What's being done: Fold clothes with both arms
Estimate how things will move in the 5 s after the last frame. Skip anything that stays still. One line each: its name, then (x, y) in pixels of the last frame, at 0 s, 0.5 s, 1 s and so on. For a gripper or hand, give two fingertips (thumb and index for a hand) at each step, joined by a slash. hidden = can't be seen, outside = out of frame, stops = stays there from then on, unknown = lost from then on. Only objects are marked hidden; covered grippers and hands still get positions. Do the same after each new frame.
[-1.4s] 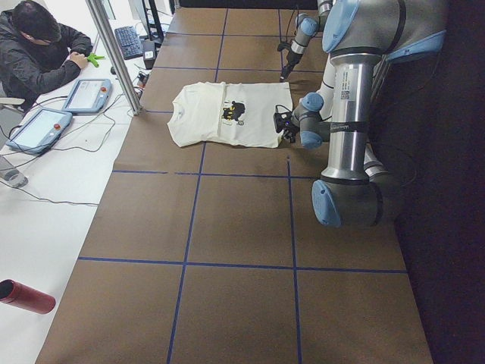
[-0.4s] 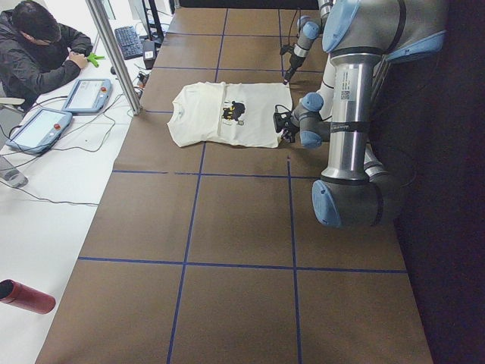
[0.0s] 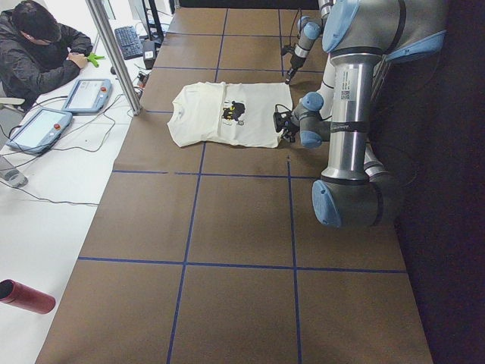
cream T-shirt: (229, 115) (229, 111) (229, 107) (225, 108) (218, 111) (216, 112) stops
robot's left gripper: (282, 137)/(282, 137) (282, 135)/(282, 135) (284, 116)/(284, 116) (279, 94)/(279, 93) (243, 92)/(243, 92) (212, 96)/(212, 96) (189, 115)/(189, 115) (192, 129)/(192, 129) (197, 135)/(197, 135) (196, 138)/(201, 129) (207, 142)/(214, 128)
robot's right gripper: (286, 84)/(287, 83) (285, 81)/(285, 81) (284, 60)/(284, 60) (281, 42)/(281, 42) (259, 36)/(259, 36) (231, 43)/(231, 42) (212, 59)/(212, 59) (205, 73)/(205, 73) (206, 77)/(206, 77) (204, 77)/(209, 70) (205, 75)/(210, 67)

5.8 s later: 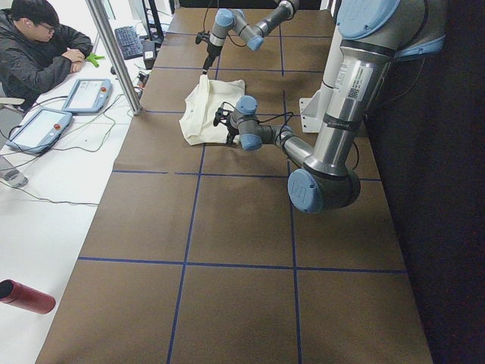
cream T-shirt: (213, 112) (213, 113) (213, 113) (208, 117) (200, 123) (191, 130) (185, 133) stops
robot's left gripper: (227, 144)/(230, 135) (231, 144)/(234, 136) (233, 142)/(233, 141) (217, 148)/(217, 148) (182, 152)/(182, 151) (154, 151)/(154, 150) (142, 151)/(149, 144) (144, 154)/(156, 141) stops
robot's right gripper: (205, 75)/(210, 67) (205, 75)/(210, 67) (205, 75)/(210, 67) (205, 75)/(210, 68) (205, 75)/(210, 68) (205, 75)/(210, 68) (202, 83)/(209, 77) (193, 96)/(199, 91) (196, 106)/(200, 102) (198, 108)/(202, 103) (200, 110)/(203, 105)

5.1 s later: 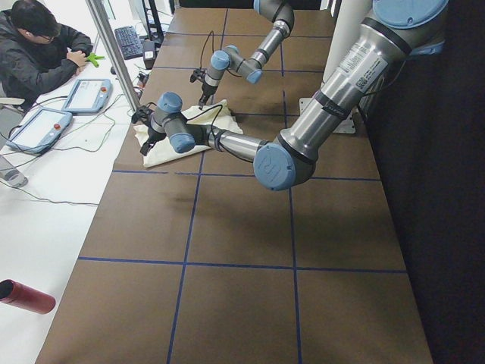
cream T-shirt: (186, 133) (186, 133) (196, 125) (207, 116) (212, 113) (216, 111) stops
robot's left gripper: (145, 154)/(157, 141) (145, 155)/(157, 142) (146, 155)/(157, 141) (148, 151)/(159, 138) (149, 150)/(161, 136) (151, 149)/(162, 135) (152, 149)/(163, 135) stops
robot's right gripper: (200, 110)/(203, 105) (202, 107)/(202, 107) (206, 102)/(206, 102) (229, 93)/(229, 93) (238, 88)/(239, 87) (243, 88)/(244, 80) (256, 95)/(253, 84) (257, 95)/(255, 89) (259, 96)/(256, 90) stops

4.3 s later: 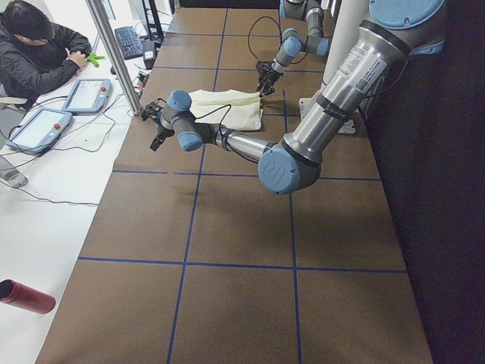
human hand on the left: (82, 53)/(87, 59) (82, 53)/(87, 59) (82, 53)/(87, 59) (82, 53)/(87, 59) (82, 53)/(87, 59) (83, 53)/(88, 59) (92, 57)/(96, 63) (94, 61)/(99, 66) (94, 60)/(99, 66) (92, 58)/(97, 65) (91, 56)/(95, 64)
human hand on the right: (80, 66)/(77, 73) (80, 66)/(77, 73) (80, 66)/(77, 73) (80, 66)/(77, 73) (80, 66)/(77, 73) (80, 66)/(77, 72) (72, 62)/(75, 67) stops
robot's left gripper: (154, 150)/(165, 136) (155, 150)/(166, 136) (156, 149)/(167, 136) (156, 149)/(167, 135) (157, 149)/(167, 135) (157, 149)/(168, 136) (160, 147)/(170, 133) (192, 135)/(197, 119) (235, 127)/(235, 110) (252, 128)/(251, 119) (256, 130)/(254, 122)
robot's right gripper: (260, 97)/(257, 91) (259, 96)/(258, 93) (253, 91)/(253, 91) (253, 84)/(253, 84) (259, 85)/(259, 85) (261, 87)/(260, 84) (254, 84)/(254, 76) (251, 79)/(254, 75) (250, 73)/(255, 72) stops

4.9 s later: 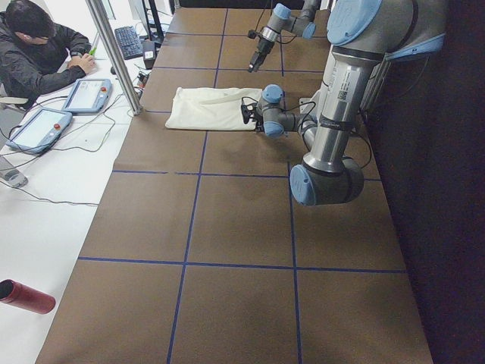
robot's left gripper: (255, 130)/(253, 122) (259, 130)/(257, 122) (261, 129)/(260, 122) (260, 124)/(260, 124) (259, 123)/(259, 122) stops
robot's right gripper: (249, 73)/(254, 72) (249, 72)/(254, 72) (248, 73)/(254, 72) (249, 73)/(254, 72) (252, 79)/(259, 78) (257, 88)/(262, 87) (255, 93)/(263, 91) (256, 95)/(264, 93) stops

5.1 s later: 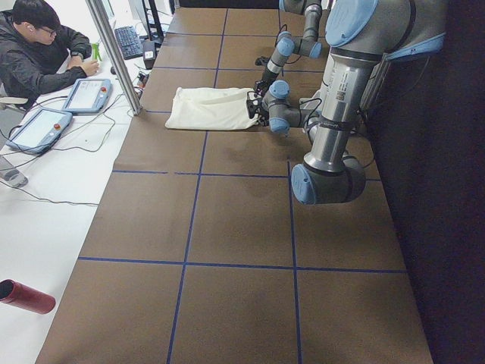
cream T-shirt: (215, 108) (215, 108) (215, 108) (215, 108) (215, 108) (217, 108) (225, 108) (236, 111) (236, 113) (233, 115) (230, 117)
robot's left gripper: (258, 121)/(258, 120) (258, 121)/(258, 120) (258, 120)/(258, 120) (259, 121)/(259, 120) (259, 121)/(259, 120) (261, 114)/(261, 114) (274, 91)/(273, 91) (276, 89)/(276, 89) (255, 95)/(255, 94) (235, 98)/(235, 98) (221, 110)/(221, 109)
robot's right gripper: (255, 97)/(261, 96) (254, 97)/(260, 96) (254, 97)/(260, 96) (254, 98)/(259, 97) (256, 98)/(256, 98) (255, 93)/(256, 93) (266, 76)/(266, 76) (267, 75)/(267, 75) (246, 76)/(247, 76) (230, 85)/(230, 85) (220, 94)/(220, 94)

